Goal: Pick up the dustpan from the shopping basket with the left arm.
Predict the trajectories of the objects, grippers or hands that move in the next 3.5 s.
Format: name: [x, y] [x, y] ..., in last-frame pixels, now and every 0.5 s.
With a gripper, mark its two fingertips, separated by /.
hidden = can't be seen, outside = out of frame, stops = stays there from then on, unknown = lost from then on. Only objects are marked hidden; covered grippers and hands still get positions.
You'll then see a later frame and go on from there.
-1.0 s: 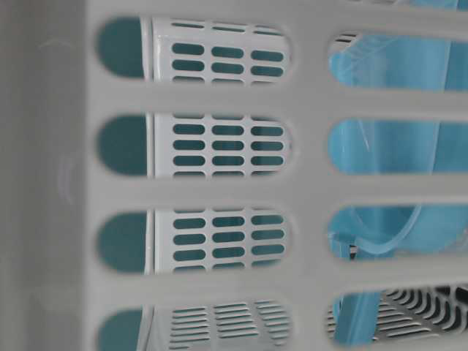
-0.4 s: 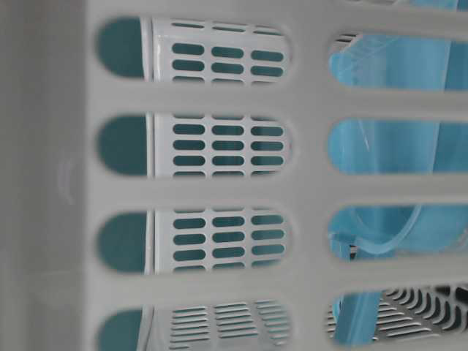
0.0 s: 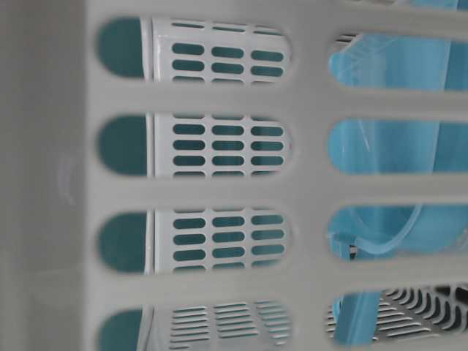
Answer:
blue plastic dustpan: [401, 143] [401, 143] [401, 143] [401, 143] [313, 132] hidden hidden hidden
black robot gripper: outside [146, 268]/[155, 301] [347, 269]/[366, 296] [391, 282]/[407, 300] [260, 260]/[265, 285] outside outside outside

